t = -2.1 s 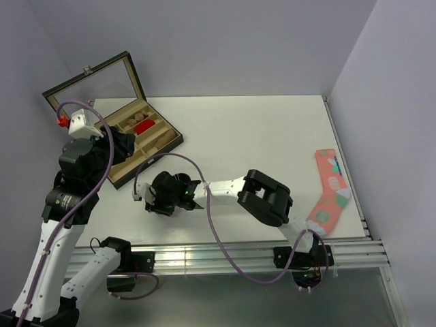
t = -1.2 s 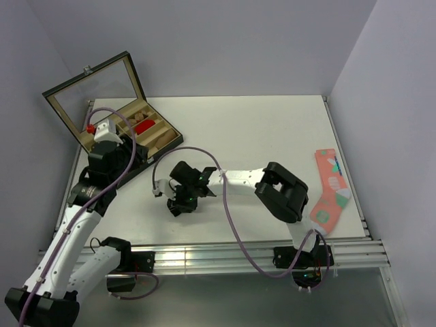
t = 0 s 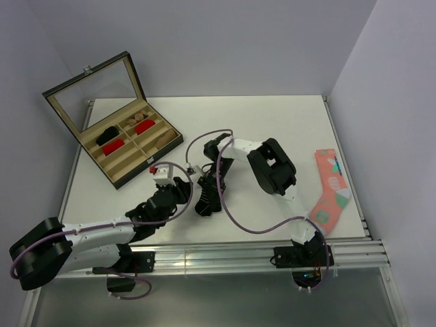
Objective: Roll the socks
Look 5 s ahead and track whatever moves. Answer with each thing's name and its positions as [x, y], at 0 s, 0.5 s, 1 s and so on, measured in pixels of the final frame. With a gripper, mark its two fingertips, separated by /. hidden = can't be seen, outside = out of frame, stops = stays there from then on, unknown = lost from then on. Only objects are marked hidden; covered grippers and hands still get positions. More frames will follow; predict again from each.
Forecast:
robot's left gripper: [185, 182]/[191, 182] [197, 192]/[204, 195] [205, 204]/[211, 210] [211, 207]/[216, 213] [213, 209]/[218, 214] [215, 210]/[218, 213] [216, 211]/[216, 211] [219, 213]/[219, 213] [214, 213]/[214, 213] [218, 213]/[218, 213] [220, 213]/[220, 213]
robot's right gripper: [212, 209]/[212, 209] [215, 210]/[215, 209] [216, 210]/[216, 210] [216, 210]/[216, 210] [216, 210]/[217, 210] [217, 211]/[217, 210] [218, 212]/[218, 211] [219, 204]/[220, 202] [225, 207]/[226, 205] stops

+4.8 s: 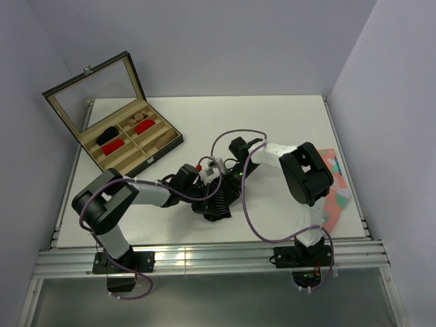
robot's left gripper: [219, 214]/[219, 214] [219, 212]/[219, 212] [218, 212]/[218, 212] [217, 213]/[217, 213] [217, 213]/[217, 213] [214, 214]/[214, 214] [213, 207]/[214, 206] [207, 203]/[209, 202] [207, 202]/[209, 201] [207, 209]/[210, 210] [211, 210]/[215, 213]
robot's right gripper: [225, 206]/[226, 203] [232, 191]/[234, 189] [234, 203]/[235, 196] [225, 214]/[224, 206] [219, 219]/[218, 211] [216, 216]/[216, 214] [218, 211]/[217, 210] [222, 214]/[222, 213] stops

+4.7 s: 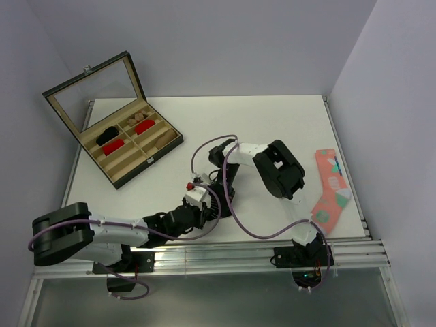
black sock with white stripes: [221, 200] [222, 200] [223, 200] [227, 200] [226, 202] [224, 206] [223, 209] stops
robot's left gripper: [208, 207]/[211, 209] [216, 212]/[220, 215] [216, 209]/[220, 212] [223, 210]/[223, 210] [224, 211]/[224, 211] [222, 218]/[222, 218] stops
robot's right gripper: [223, 215]/[224, 215] [225, 216]/[225, 215] [225, 216]/[225, 215] [227, 217]/[228, 215] [230, 190]/[233, 187] [247, 179]/[249, 176] [240, 205]/[241, 199] [228, 222]/[226, 215] [224, 230]/[222, 224] stops

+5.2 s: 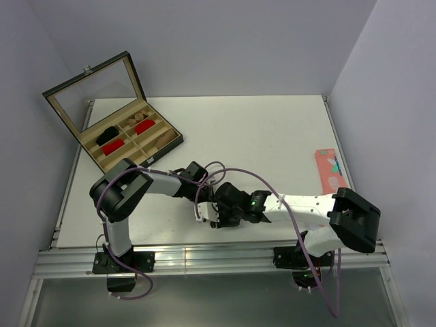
black sock with white stripes: [222, 211] [222, 211] [222, 211] [222, 211] [222, 211] [225, 208] [230, 206] [231, 203] stops
robot's left gripper: [221, 221]/[221, 221] [221, 221]/[221, 221] [222, 220]/[222, 220] [222, 220]/[222, 220] [222, 220]/[222, 220] [225, 220]/[225, 219] [230, 217]/[230, 217] [230, 213]/[230, 213] [223, 210]/[225, 209] [225, 210]/[230, 212] [229, 208]/[233, 212]
robot's right gripper: [222, 222]/[221, 215] [222, 220]/[222, 213] [225, 224]/[223, 217] [225, 227]/[223, 220] [225, 226]/[225, 221] [229, 221]/[229, 219] [235, 219]/[235, 218] [235, 213]/[235, 212] stops

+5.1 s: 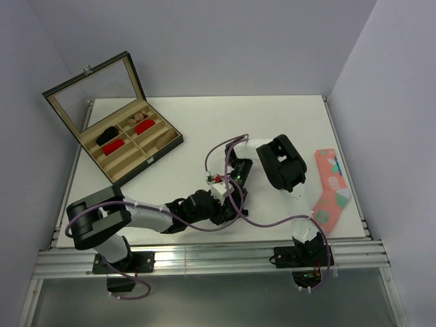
robot's left gripper: [229, 209]/[233, 212] [233, 213]/[234, 214] [239, 214]/[239, 214] [237, 216]/[237, 216] [231, 214]/[231, 214] [230, 214]/[230, 214] [229, 216]/[229, 216] [229, 216]/[229, 216] [229, 216]/[229, 216] [228, 216]/[229, 216] [226, 213]/[228, 211]
robot's right gripper: [236, 216]/[236, 215] [237, 216]/[237, 215] [240, 214]/[242, 211] [241, 191]/[243, 188] [253, 185]/[256, 181] [247, 206]/[248, 198] [240, 222]/[238, 215] [235, 223]/[234, 216] [233, 220]/[231, 214] [232, 217]/[232, 215] [239, 216]/[239, 214]

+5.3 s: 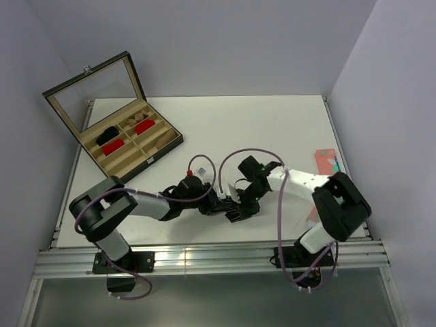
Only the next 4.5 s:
black sock with white stripes: [236, 207] [240, 203] [240, 202] [240, 202] [242, 203] [246, 204] [244, 203] [238, 202] [234, 206] [228, 214]
robot's left gripper: [227, 208]/[229, 206] [228, 206]/[230, 206] [235, 208]/[239, 211] [236, 209]/[239, 212] [239, 212]/[240, 213] [245, 212]/[245, 212] [245, 208]/[245, 208] [237, 207]/[237, 207] [232, 212]/[232, 212] [227, 224]/[227, 224]
robot's right gripper: [241, 217]/[241, 216] [242, 214]/[241, 213] [241, 215]/[241, 214] [241, 215]/[241, 214] [242, 215]/[242, 215] [247, 214]/[248, 212] [246, 198]/[248, 195] [255, 184]/[258, 181] [253, 203]/[254, 196] [240, 217]/[238, 208]

